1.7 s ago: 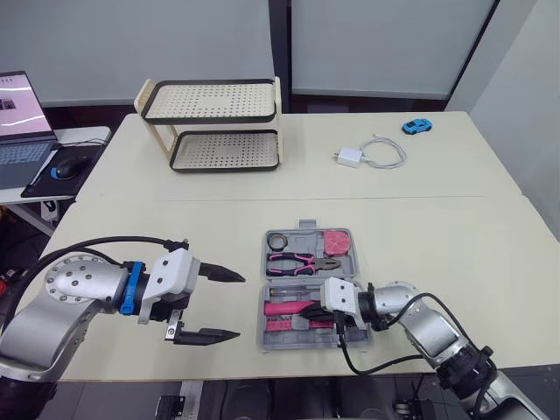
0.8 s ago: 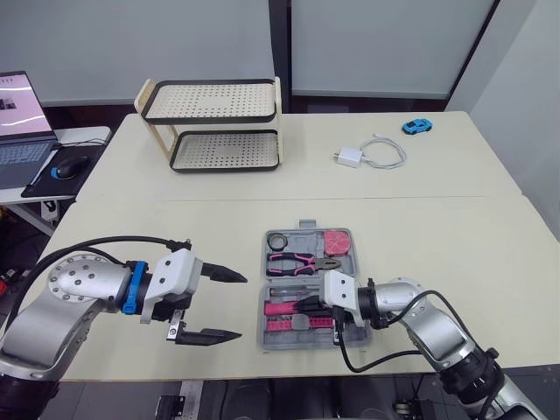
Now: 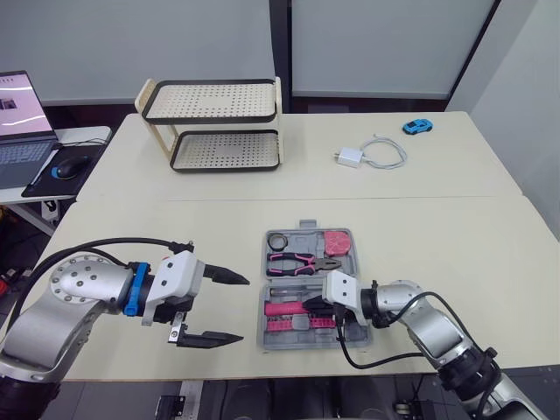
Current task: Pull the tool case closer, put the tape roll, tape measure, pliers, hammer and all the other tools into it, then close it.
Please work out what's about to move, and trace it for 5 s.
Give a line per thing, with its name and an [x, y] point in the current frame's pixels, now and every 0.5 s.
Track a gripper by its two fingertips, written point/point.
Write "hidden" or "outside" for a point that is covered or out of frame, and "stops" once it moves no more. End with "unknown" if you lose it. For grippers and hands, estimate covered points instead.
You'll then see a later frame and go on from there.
left gripper: [250, 283]/[244, 338] [250, 282]/[245, 336] [244, 278]/[240, 332] [214, 266]/[215, 315] [183, 254]/[189, 299] [127, 251]/[143, 288] [72, 253]/[97, 283] [91, 256]/[106, 292] [110, 259]/[116, 300] [134, 264]/[128, 308] [168, 273]/[145, 310]
right gripper: [302, 304]/[302, 307] [302, 304]/[302, 307] [309, 299]/[308, 305] [344, 274]/[341, 292] [379, 249]/[374, 279] [422, 240]/[411, 275] [450, 242]/[435, 277] [399, 238]/[388, 280] [347, 234]/[342, 282] [308, 232]/[305, 285] [315, 238]/[309, 289]

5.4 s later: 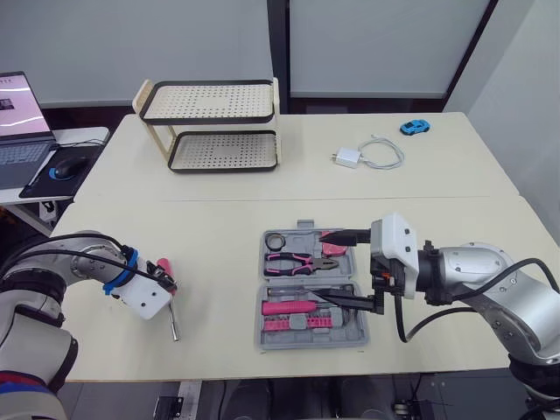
pink-handled screwdriver: [169, 293] [161, 298] [170, 286] [181, 304] [198, 297] [201, 296] [200, 297] [199, 297] [199, 297] [199, 297] [236, 303]
left gripper: [173, 282]/[155, 301] [163, 291]/[155, 298] [174, 278]/[177, 287] [187, 295]/[196, 302] [206, 288]/[218, 297] [192, 285]/[209, 300] [170, 284]/[193, 305] [148, 283]/[177, 310] [183, 285]/[207, 309] [196, 284]/[210, 297] [231, 294]/[238, 309]
right gripper: [318, 240]/[311, 291] [318, 239]/[312, 291] [315, 238]/[309, 291] [314, 251]/[311, 306] [314, 255]/[314, 311] [308, 253]/[309, 308] [301, 249]/[301, 303] [293, 245]/[293, 297] [296, 248]/[297, 300] [297, 249]/[298, 301] [318, 255]/[320, 306]

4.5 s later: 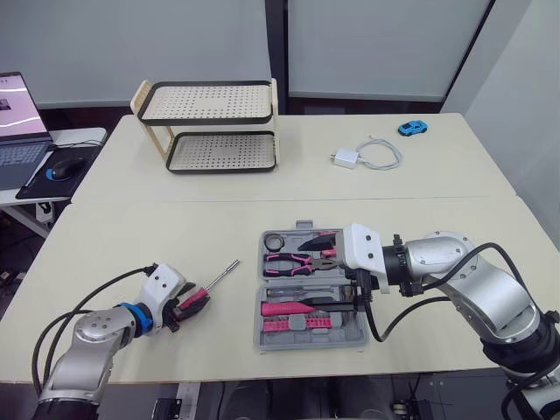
pink-handled screwdriver: [199, 297] [236, 303] [274, 309] [299, 322] [310, 330] [312, 335] [309, 336] stops
left gripper: [196, 284]/[210, 297] [231, 294]/[238, 309] [267, 303]/[267, 321] [292, 318]/[296, 332] [305, 327]/[309, 338] [310, 332]/[313, 342] [310, 305]/[312, 327] [309, 288]/[310, 316] [308, 311]/[310, 327] [307, 333]/[309, 339] [245, 288]/[247, 293]
right gripper: [297, 249]/[298, 301] [318, 255]/[320, 306] [339, 261]/[341, 312] [353, 279]/[358, 332] [360, 288]/[365, 342] [362, 291]/[367, 346] [359, 289]/[362, 343] [357, 287]/[358, 340] [359, 287]/[360, 340] [361, 288]/[362, 340] [370, 278]/[370, 289]

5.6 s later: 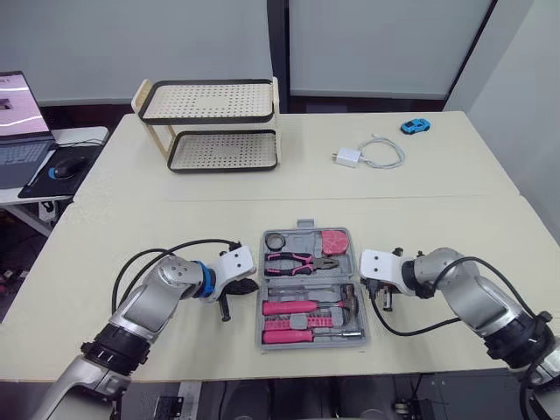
grey tool case: [312, 290] [312, 290] [316, 303] [319, 312] stops
pink-handled screwdriver: [306, 336] [307, 337] [309, 352] [314, 363] stops
pink-handled hammer: [312, 306] [312, 306] [316, 320] [319, 330] stops
pink and black pliers: [302, 263] [302, 264] [305, 276] [308, 283] stops
pink tape measure: [336, 242] [336, 242] [342, 254] [344, 260] stops
black tape roll: [277, 241] [277, 242] [281, 251] [283, 258] stops
left gripper: [257, 283]/[259, 288] [266, 280]/[268, 283] [271, 291]/[272, 294] [274, 300]/[275, 304] [274, 300]/[275, 304] [274, 300]/[275, 304] [269, 302]/[270, 305] [269, 307]/[271, 315] [276, 314]/[277, 331] [286, 325]/[288, 344] [310, 345]/[311, 350]
right gripper: [360, 279]/[360, 283] [351, 276]/[351, 280] [360, 291]/[360, 295] [364, 298]/[364, 302] [364, 298]/[364, 302] [364, 298]/[364, 302] [370, 300]/[370, 303] [382, 290]/[378, 297] [396, 272]/[384, 285] [400, 260]/[386, 274] [369, 268]/[367, 271]

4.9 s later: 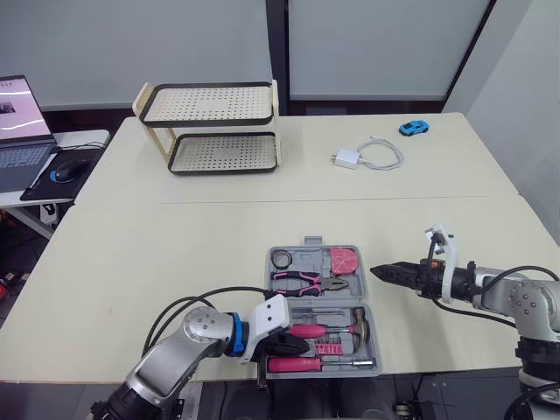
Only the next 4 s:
grey tool case: [319, 312] [319, 312] [317, 313] [314, 312] [311, 311] [320, 333] [320, 338] [323, 338] [325, 337]
black tape roll: [283, 258] [283, 258] [277, 261] [271, 262] [265, 262] hidden hidden hidden hidden
left gripper: [309, 345]/[310, 349] [314, 348]/[315, 353] [310, 350]/[311, 354] [295, 347]/[296, 351] [281, 344]/[282, 348] [208, 353]/[209, 358] [237, 345]/[238, 351] [256, 340]/[257, 345] [266, 338]/[267, 342]
right gripper: [373, 268]/[370, 270] [355, 270]/[353, 273] [336, 252]/[334, 255] [338, 241]/[335, 244] [340, 231]/[337, 233] [360, 272]/[356, 276] [384, 302]/[382, 316] [384, 320]/[383, 330] [380, 330]/[380, 334]

